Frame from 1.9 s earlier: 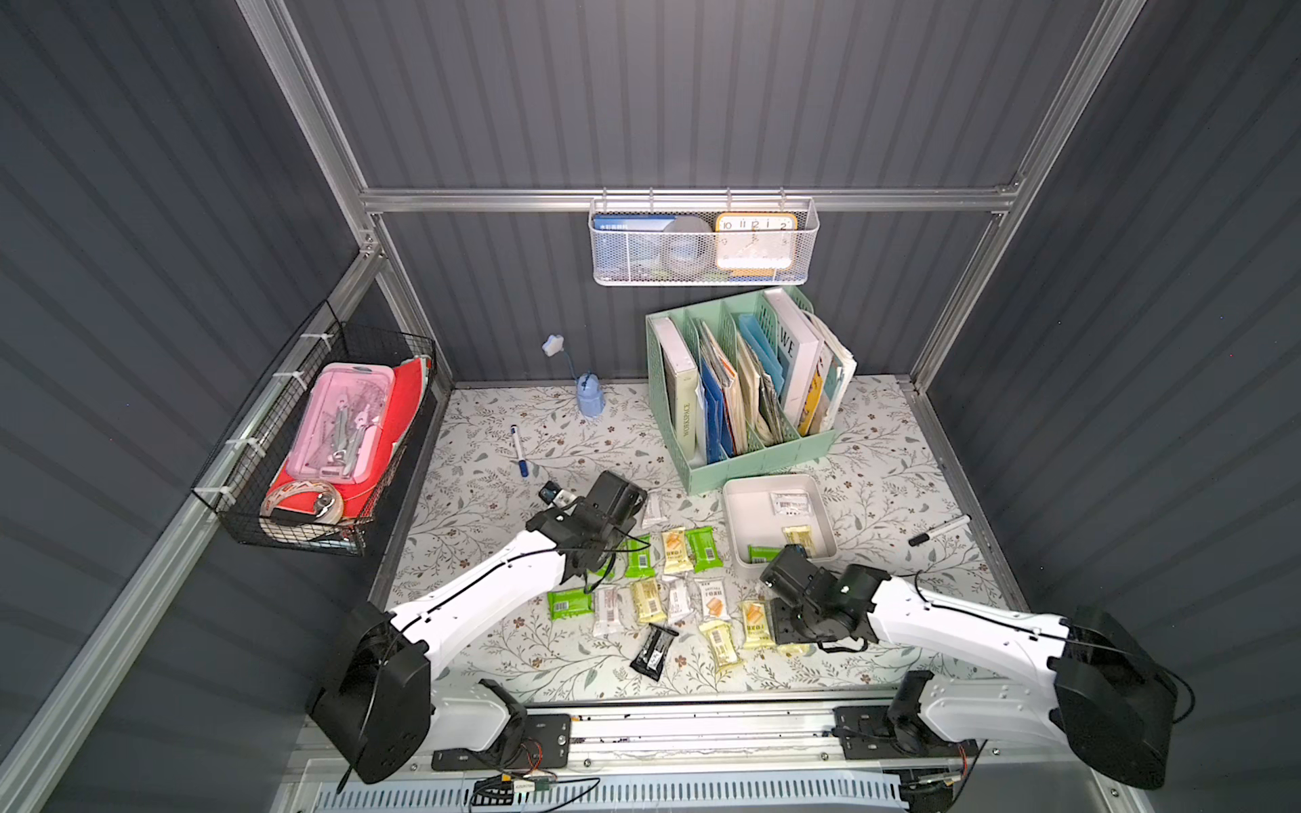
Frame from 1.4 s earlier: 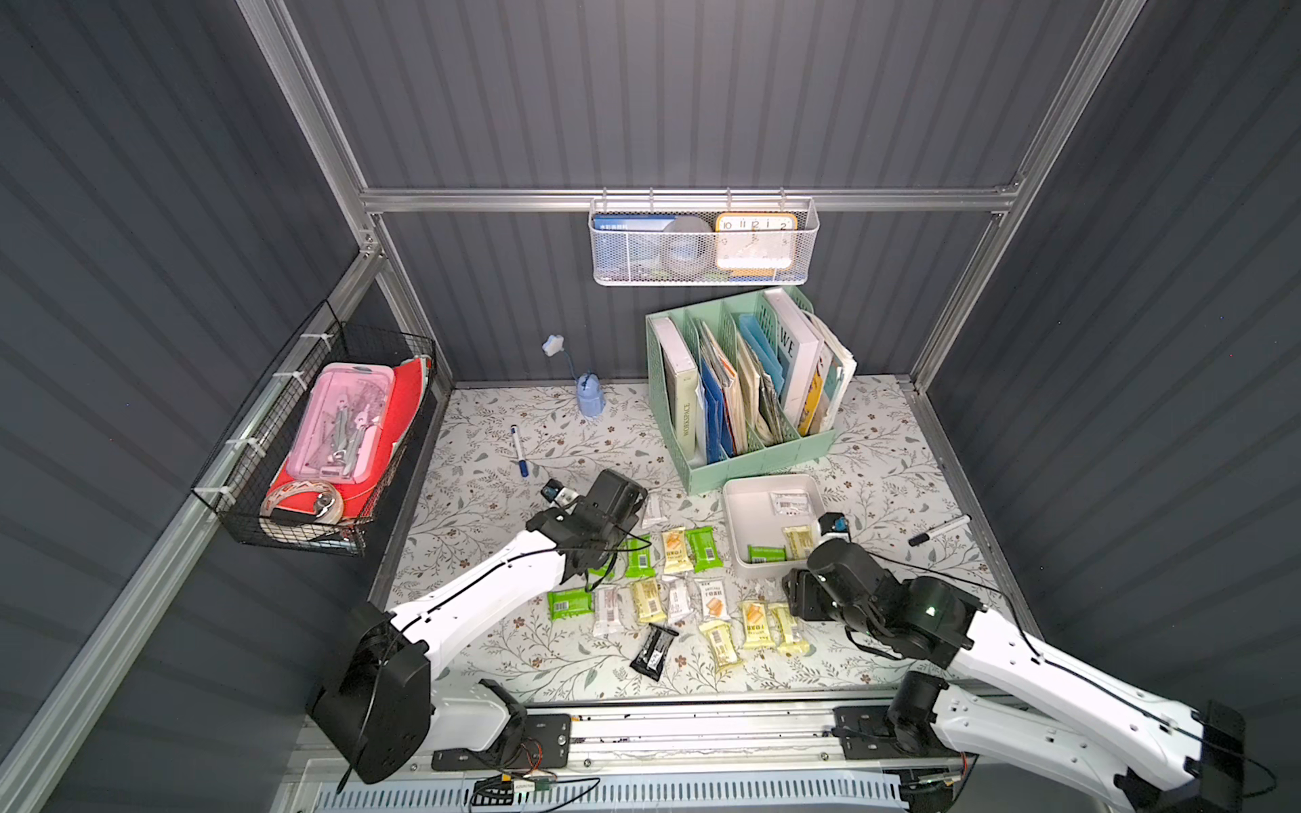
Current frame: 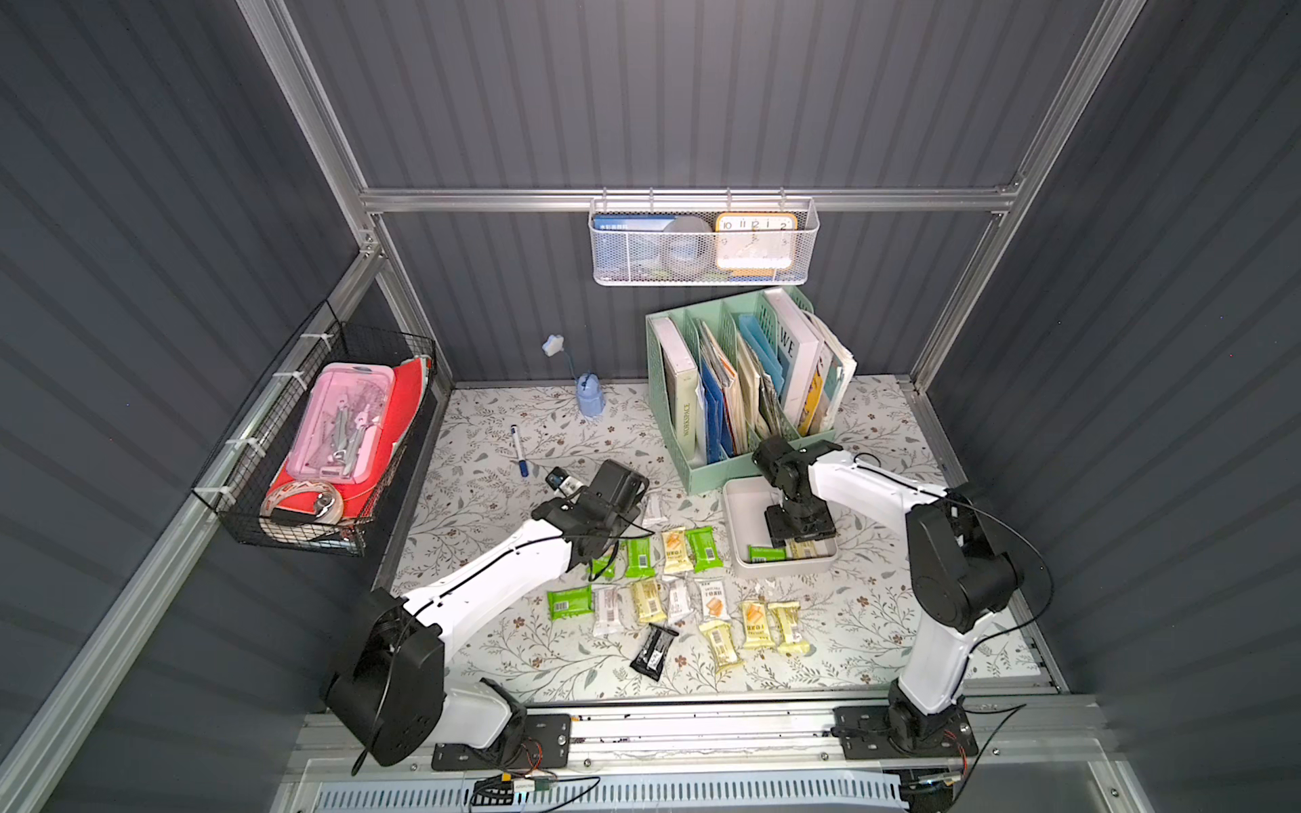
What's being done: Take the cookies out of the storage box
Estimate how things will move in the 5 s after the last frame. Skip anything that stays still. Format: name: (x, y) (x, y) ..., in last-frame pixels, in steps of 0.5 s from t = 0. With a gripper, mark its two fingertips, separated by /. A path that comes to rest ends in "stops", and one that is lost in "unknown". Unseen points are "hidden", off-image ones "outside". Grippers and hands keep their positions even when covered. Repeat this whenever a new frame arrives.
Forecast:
yellow cookie packet: (799, 543) (792, 543) (787, 543) (787, 543) (785, 543) (790, 543) (801, 546) (814, 560) (818, 584) (819, 610) (819, 619)
robot's right gripper: (781, 545)/(814, 539) (771, 545)/(801, 541) (761, 538)/(795, 533) (766, 549)/(796, 542) (766, 549)/(787, 543) (769, 539)/(789, 534) (786, 539)/(807, 536) (794, 543)/(816, 541) (818, 605)/(839, 611) (809, 609)/(830, 616) (808, 595)/(843, 605)

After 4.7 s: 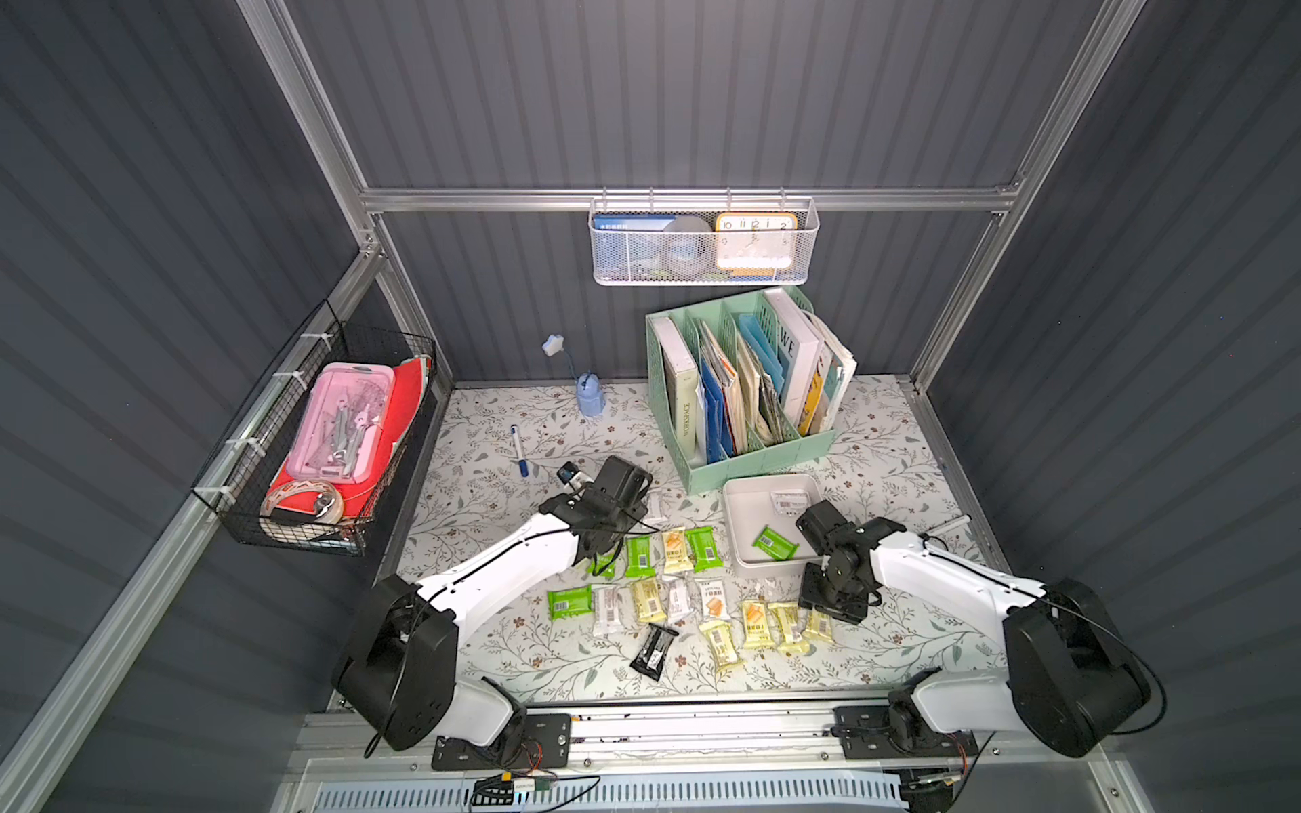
green cookie packet: (774, 543) (774, 543) (774, 543) (776, 543) (777, 543) hidden hidden hidden hidden (766, 500) (659, 512)
robot's left gripper: (610, 523)/(632, 503) (645, 511)/(671, 496) (656, 510)/(681, 494) (650, 510)/(675, 492) (646, 513)/(670, 496) (643, 512)/(667, 494) (643, 512)/(667, 494) (643, 512)/(667, 494) (641, 512)/(665, 495) (626, 509)/(649, 489) (568, 535)/(589, 509)
robot's right gripper: (804, 606)/(833, 615) (807, 556)/(843, 565) (768, 549)/(802, 541) (763, 559)/(795, 547) (764, 548)/(792, 536) (765, 534)/(785, 526) (772, 528)/(783, 523) (777, 526)/(788, 521) (780, 522)/(787, 518) (765, 515)/(772, 514) (661, 543)/(667, 543)

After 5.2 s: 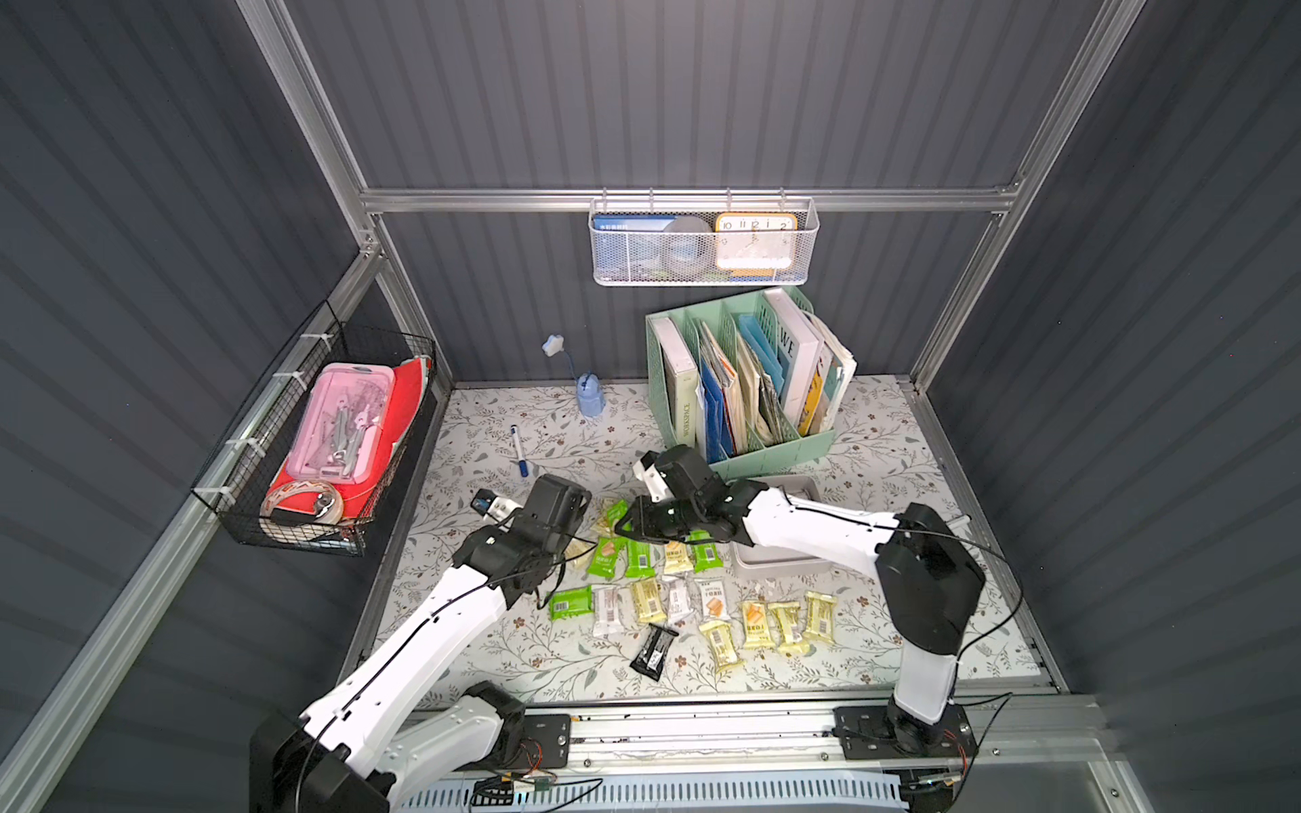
green cookie packet: (616, 516) (575, 496) (575, 510) stops
robot's left gripper: (541, 539)/(561, 511) (520, 546)/(540, 517) (521, 543)/(543, 516) (559, 499)/(586, 479) (698, 475)/(730, 477) (740, 494)/(766, 495) (755, 503)/(775, 499) (761, 505)/(778, 500) (773, 500)/(781, 497) stops
robot's right gripper: (615, 530)/(622, 531) (567, 508)/(574, 509) (567, 506)/(587, 509) (651, 493)/(674, 495) (815, 493)/(841, 503) (858, 515)/(885, 527) (863, 526)/(889, 538) stops

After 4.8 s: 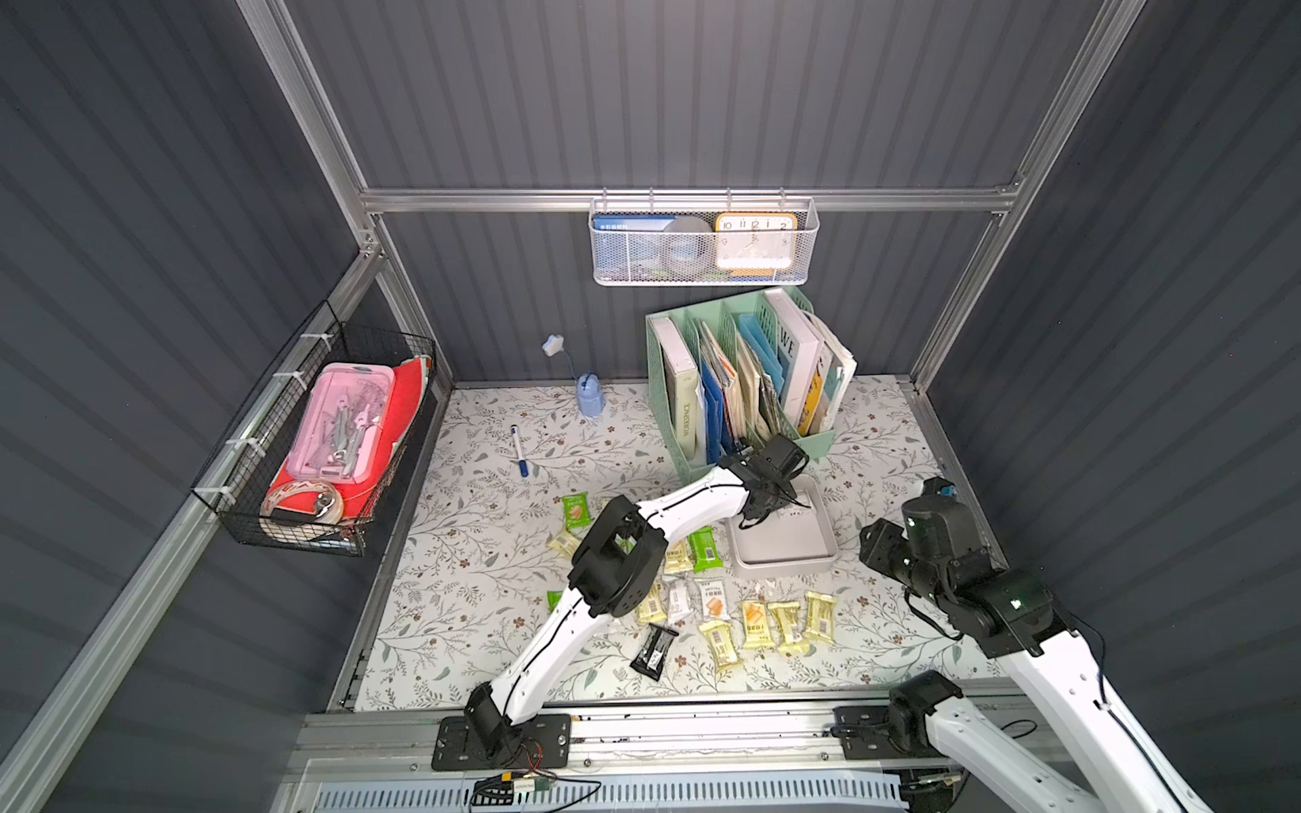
white cookie packet: (793, 502) (793, 502) (793, 502) (793, 502) hidden hidden hidden hidden hidden hidden (624, 472)
robot's left gripper: (773, 503)/(781, 499) (774, 513)/(782, 510) (779, 512)/(780, 512) (775, 513)/(775, 513) (765, 504)/(766, 504) (728, 493)/(729, 493) (619, 485)/(620, 484) (611, 447)/(611, 446) (619, 456)/(619, 456) (609, 484)/(618, 466) (530, 463)/(571, 431)

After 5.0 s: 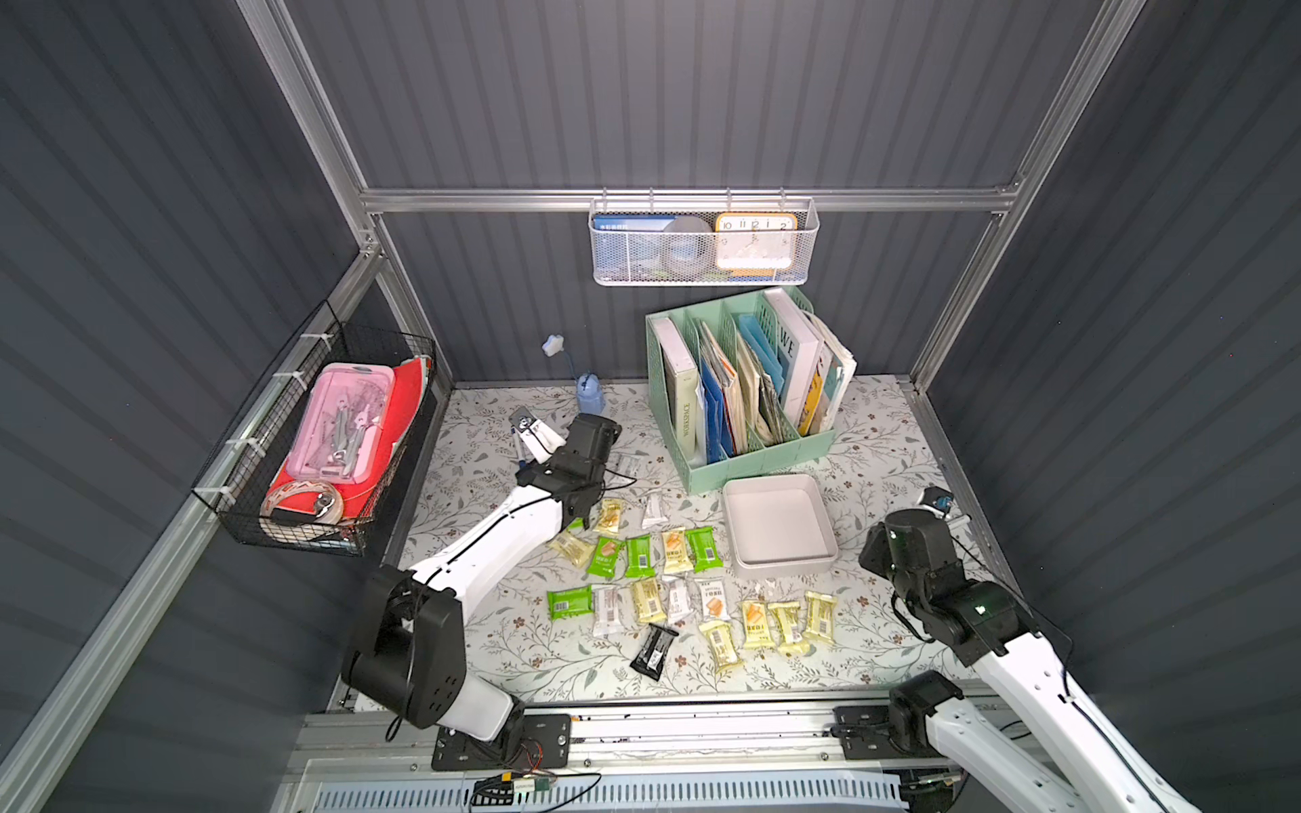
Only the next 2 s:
robot's left gripper: (530, 463)/(571, 431) (470, 498)/(519, 480) (461, 509)/(509, 490) (476, 500)/(523, 484) (477, 494)/(524, 479)
robot's right gripper: (870, 530)/(896, 542) (869, 514)/(907, 525) (849, 488)/(886, 497) (839, 479)/(887, 488) (839, 479)/(887, 487)

